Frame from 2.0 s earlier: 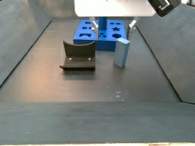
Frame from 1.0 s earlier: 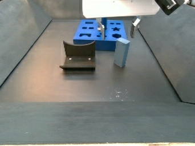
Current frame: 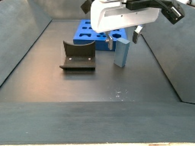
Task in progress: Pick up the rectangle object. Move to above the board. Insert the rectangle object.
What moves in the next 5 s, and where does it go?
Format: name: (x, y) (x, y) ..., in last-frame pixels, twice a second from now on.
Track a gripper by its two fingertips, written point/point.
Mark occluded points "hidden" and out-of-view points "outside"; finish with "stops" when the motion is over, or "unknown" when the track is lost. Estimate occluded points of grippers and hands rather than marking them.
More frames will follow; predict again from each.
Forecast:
light blue rectangular block: (122, 52) (122, 52) (122, 52) (123, 51) (123, 50) (121, 45) (119, 39) (117, 23) (116, 7) (115, 0) hidden
white robot gripper: (111, 50)/(134, 44) (114, 55)/(133, 46) (115, 60)/(134, 52) (120, 60)/(129, 55) (120, 59)/(127, 55) (118, 53)/(126, 50) (115, 47)/(124, 45) (113, 30)/(123, 28) (112, 16)/(122, 14) outside outside

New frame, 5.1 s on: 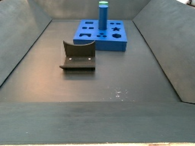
light blue rectangular block: hidden hidden hidden hidden hidden hidden hidden hidden hidden (92, 0) (88, 0)

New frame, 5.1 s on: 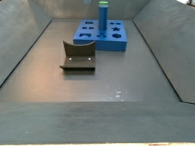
light blue rectangular block: (87, 0) (87, 0) (86, 0) (86, 0) (86, 0) (86, 1) (87, 4) (88, 6) (88, 7) (90, 8) (91, 8)
white robot gripper: outside outside outside outside (84, 2)/(89, 1) (85, 7)/(90, 5) (86, 10)/(91, 9) (86, 12)/(91, 11) (86, 14)/(92, 12) (87, 14)/(93, 13) (88, 14)/(94, 14)

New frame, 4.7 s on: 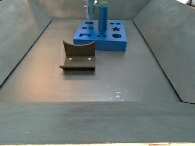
light blue rectangular block: (90, 8) (91, 9) (92, 10) (93, 11) (94, 12) (95, 12) (94, 10) (92, 9) (91, 8) (89, 9) (86, 9)
white robot gripper: (87, 14)/(94, 13) (88, 15)/(94, 15) (89, 15)/(95, 16) (89, 15)/(95, 17) (90, 15)/(96, 17) (91, 15)/(96, 17) (90, 14)/(93, 17) (90, 13)/(91, 16) (90, 13)/(89, 15) (87, 13)/(86, 15) (85, 13)/(84, 16)

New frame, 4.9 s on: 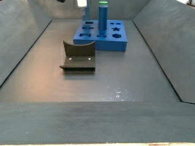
light blue rectangular block: (86, 9) (87, 11) (88, 12) (88, 12) (88, 12) (88, 12) (89, 13) (90, 14) (90, 16) (90, 18) (89, 16)
white robot gripper: (85, 13)/(83, 16) (86, 14)/(84, 17) (86, 16)/(84, 18) (87, 15)/(85, 18) (87, 15)/(85, 17) (87, 16)/(85, 18) (88, 16)/(86, 18) (88, 17)/(87, 20) (89, 19)/(88, 22) (90, 20)/(88, 23) (88, 19)/(87, 21)

